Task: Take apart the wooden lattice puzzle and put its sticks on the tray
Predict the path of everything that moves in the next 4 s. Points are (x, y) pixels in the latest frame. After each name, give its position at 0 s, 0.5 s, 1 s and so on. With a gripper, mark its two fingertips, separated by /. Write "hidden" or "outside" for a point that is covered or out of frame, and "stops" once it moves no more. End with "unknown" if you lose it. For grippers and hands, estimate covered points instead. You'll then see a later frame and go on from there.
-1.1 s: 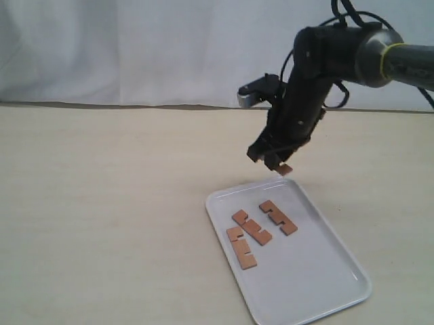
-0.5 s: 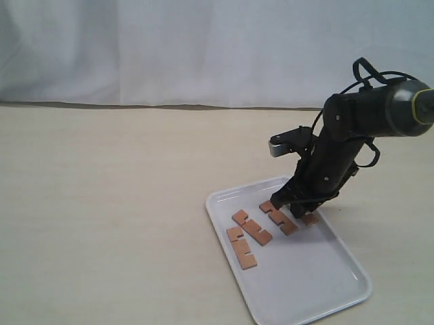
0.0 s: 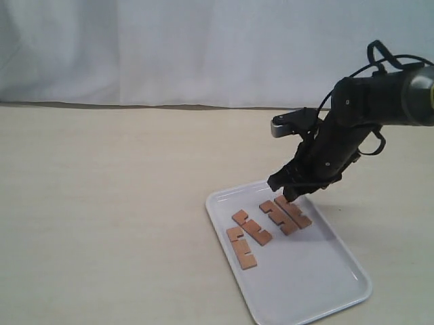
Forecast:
robot's right gripper: (287, 198)/(308, 190) (330, 202)/(332, 201) (420, 204)/(424, 203) outside outside outside outside stops

